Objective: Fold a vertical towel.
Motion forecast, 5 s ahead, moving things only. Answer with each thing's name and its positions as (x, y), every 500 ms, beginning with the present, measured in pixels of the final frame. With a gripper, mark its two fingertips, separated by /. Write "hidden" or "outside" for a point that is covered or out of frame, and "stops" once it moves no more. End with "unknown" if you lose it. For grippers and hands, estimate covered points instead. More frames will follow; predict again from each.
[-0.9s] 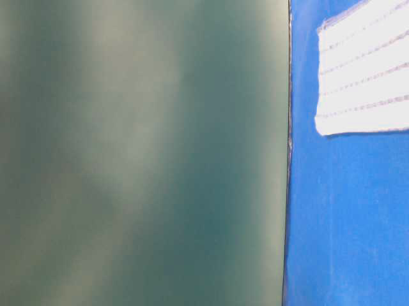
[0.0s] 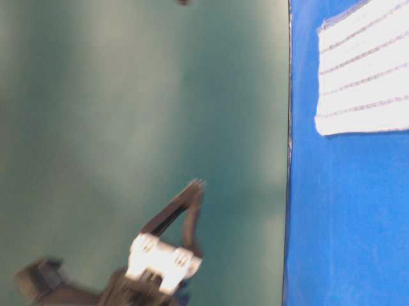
white striped towel: (367, 71) (367, 71) (367, 71) (366, 72) (363, 73) (347, 76) (331, 74) (309, 63) (327, 58) (365, 57) (376, 58)
left gripper: (203, 184)/(197, 180) (269, 148)/(257, 157) (335, 113)/(318, 133) (331, 117)/(320, 125) (321, 122)/(317, 120) (293, 130)/(288, 129) (260, 128)/(255, 127) (228, 121)/(223, 120) (274, 113)/(265, 110) (357, 109)/(348, 104) (394, 109)/(388, 107)
right gripper: outside outside (332, 36)/(323, 31) (330, 37)/(324, 34) (321, 40)/(318, 38) (285, 45)/(282, 43) (253, 41)/(250, 40) (216, 23)/(212, 21) outside outside outside

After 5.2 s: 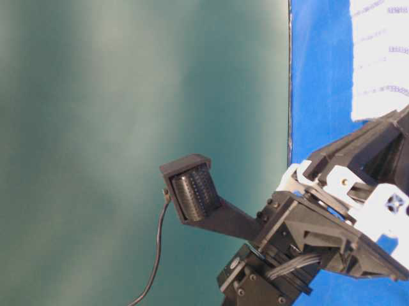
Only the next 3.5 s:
left gripper: (408, 110)/(404, 108) (408, 126)/(408, 117) (310, 170)/(289, 163) (159, 244)/(150, 234) outside outside outside outside

